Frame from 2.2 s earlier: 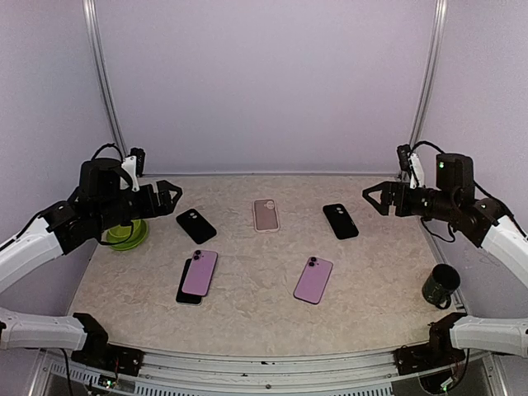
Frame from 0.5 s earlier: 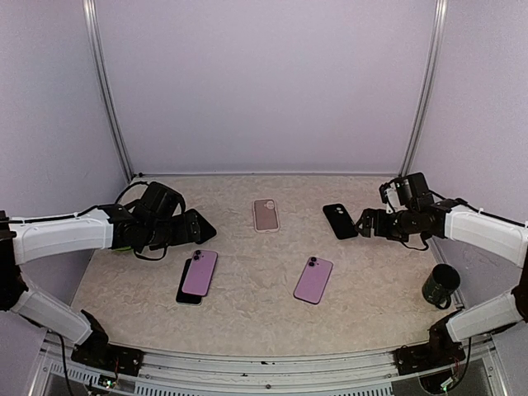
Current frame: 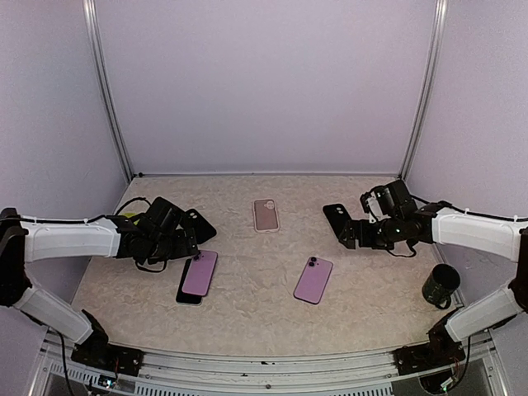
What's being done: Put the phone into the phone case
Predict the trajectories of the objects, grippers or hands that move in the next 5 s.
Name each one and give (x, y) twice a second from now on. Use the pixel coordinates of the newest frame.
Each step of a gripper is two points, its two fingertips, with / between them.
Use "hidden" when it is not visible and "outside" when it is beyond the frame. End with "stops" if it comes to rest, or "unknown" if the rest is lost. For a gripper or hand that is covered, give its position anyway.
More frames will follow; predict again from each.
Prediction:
purple phone: (314, 280) (314, 280) (314, 280) (314, 280) (314, 280) (309, 279) (302, 280) (299, 281) (296, 282) (295, 284) (296, 287)
robot's left gripper: (164, 251)/(195, 244) (163, 259)/(194, 251) (164, 263)/(194, 253) (167, 261)/(196, 251) (165, 253)/(194, 241) (162, 242)/(190, 228) (164, 244)/(192, 230) (165, 248)/(193, 234) (165, 249)/(192, 234) (173, 251)/(201, 237) (202, 250)/(231, 241)
robot's right gripper: (339, 239)/(368, 241) (328, 252)/(357, 251) (324, 257)/(352, 255) (314, 264)/(343, 261) (308, 275)/(338, 272) (295, 273)/(325, 270) (283, 275)/(313, 267) (278, 282)/(305, 269) (280, 280)/(302, 270) (276, 280)/(297, 269) (279, 290)/(297, 274)

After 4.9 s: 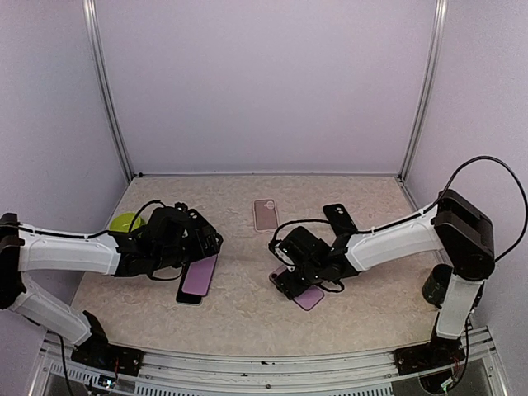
purple phone: (296, 287) (295, 287) (294, 288) (293, 290) (292, 290) (292, 290) (293, 287) (293, 283) (292, 270) (293, 263) (293, 261)
robot's left gripper: (193, 249)/(222, 239) (225, 254)/(252, 247) (252, 262)/(275, 257) (266, 269)/(282, 264) (273, 272)/(285, 268) (277, 274)/(283, 272) (280, 273)/(283, 271) (280, 268)/(283, 266) (276, 255)/(279, 253) (269, 247)/(272, 244) (269, 247)/(272, 244)
robot's right gripper: (279, 287)/(297, 273) (278, 288)/(296, 270) (277, 288)/(295, 270) (277, 290)/(294, 271) (275, 290)/(292, 271) (276, 290)/(293, 270) (277, 290)/(295, 269) (278, 288)/(301, 263) (287, 288)/(307, 266) (297, 282)/(310, 268) (289, 284)/(303, 268)

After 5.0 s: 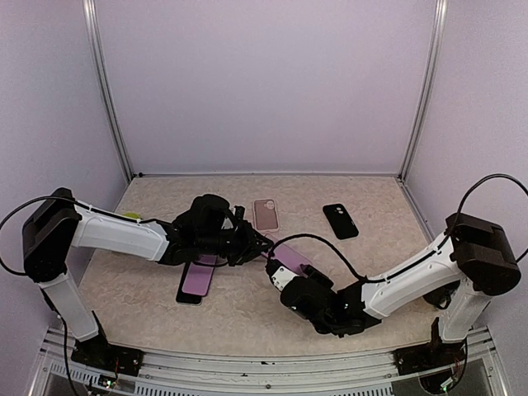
purple phone: (293, 261) (292, 263) (289, 265) (285, 265) (280, 265) (279, 263) (278, 270) (272, 289) (272, 300) (273, 304) (273, 305)
robot's left gripper: (269, 247)/(272, 244) (269, 251)/(271, 248) (268, 251)/(271, 247) (266, 250)/(275, 236) (252, 234)/(262, 219) (234, 223)/(243, 219) (229, 224)/(234, 234) (241, 245)/(242, 262) (253, 268)/(253, 282) (260, 289)/(259, 298) (259, 291)/(260, 295)
robot's right gripper: (289, 283)/(302, 267) (288, 277)/(298, 266) (292, 270)/(295, 266) (292, 267)/(293, 266) (287, 271)/(289, 269) (288, 271)/(289, 269) (287, 282)/(288, 280) (283, 300)/(284, 298) (284, 309)/(283, 307) (284, 313)/(284, 311) (284, 313)/(284, 311)

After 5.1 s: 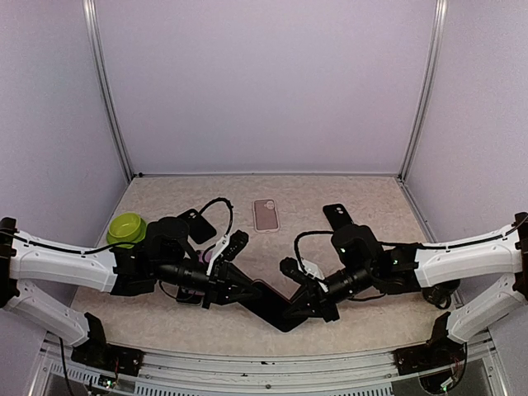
purple phone: (273, 305) (268, 283) (274, 261) (281, 252) (286, 248) (289, 248) (291, 247) (294, 249) (299, 252) (305, 253) (308, 255)
robot's left gripper: (260, 290)/(260, 294) (256, 269)/(256, 272) (251, 243)/(252, 245) (257, 236)/(257, 237) (263, 239)/(263, 241) (267, 235)/(268, 237) (268, 235)/(268, 236) (266, 230)/(267, 233) (218, 195)/(226, 193) (181, 187)/(194, 178) (177, 206)/(189, 197)
robot's right gripper: (285, 313)/(284, 311) (286, 299)/(287, 276) (293, 266)/(297, 245) (299, 265)/(298, 243) (298, 265)/(295, 244) (297, 263)/(294, 247) (296, 253)/(295, 251) (295, 253)/(295, 252) (300, 253)/(301, 252) (303, 257)/(304, 256) (305, 258)/(306, 257)

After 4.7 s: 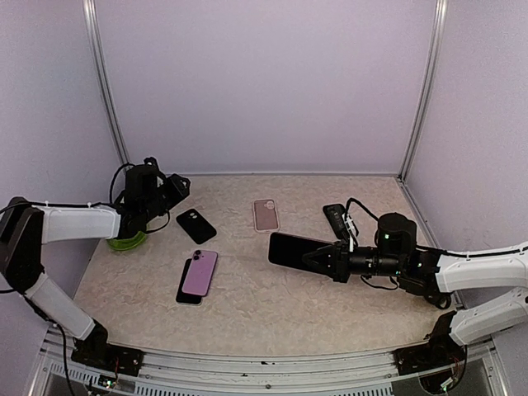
purple phone: (306, 254) (309, 255) (308, 257) (308, 257) (307, 256) (307, 255) (306, 252) (308, 251) (312, 252) (315, 250) (318, 249)
black phone case: (196, 226) (196, 226) (196, 226) (196, 226) (196, 227) (198, 228) (212, 226) (220, 229) (222, 235) stops
robot's left gripper: (176, 191)/(188, 181) (176, 217)/(188, 209) (173, 231)/(185, 224) (177, 228)/(184, 224) (180, 226)/(182, 225) (182, 226)/(185, 225) (193, 218)/(195, 216) (214, 221)/(216, 219) (223, 240)/(226, 239) (221, 220)/(234, 217) (232, 228)/(245, 231)
robot's right gripper: (304, 257)/(304, 257) (306, 258)/(306, 257) (304, 260)/(305, 259) (304, 260)/(305, 259) (304, 260)/(305, 259) (304, 258)/(305, 257) (303, 254)/(304, 253) (305, 253)/(306, 252) (311, 255)/(312, 254) (313, 254)/(314, 253) (317, 251)/(318, 250)

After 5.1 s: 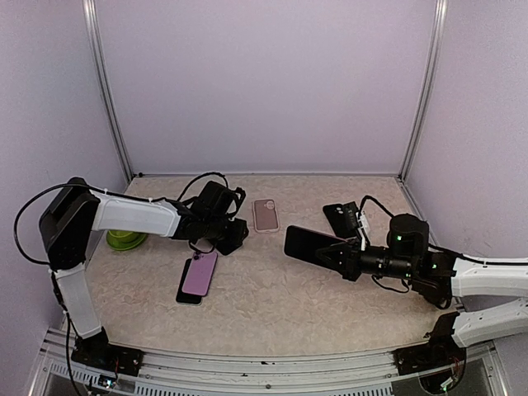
purple phone: (318, 249) (318, 250) (318, 250) (318, 250) (318, 250) (327, 244) (336, 237) (340, 237) (335, 242) (329, 249) (323, 258)
black phone case: (222, 236) (222, 236) (222, 237) (222, 236) (231, 226) (251, 237) (268, 253) (272, 269) stops
robot's left gripper: (234, 230)/(247, 234) (235, 242)/(244, 246) (233, 244)/(239, 246) (236, 245)/(238, 246) (247, 231)/(248, 232) (263, 238)/(264, 238) (288, 257)/(290, 258) (290, 259)/(297, 259) (255, 237)/(264, 236) (241, 246)/(251, 244) (245, 254)/(256, 252)
robot's right gripper: (317, 252)/(318, 251) (318, 253)/(319, 252) (318, 253)/(319, 252) (318, 253)/(319, 252) (318, 253)/(319, 252) (326, 246)/(327, 245) (335, 241)/(336, 240) (339, 240)/(340, 239) (335, 244)/(336, 244) (327, 251)/(328, 251) (321, 261)/(322, 261)

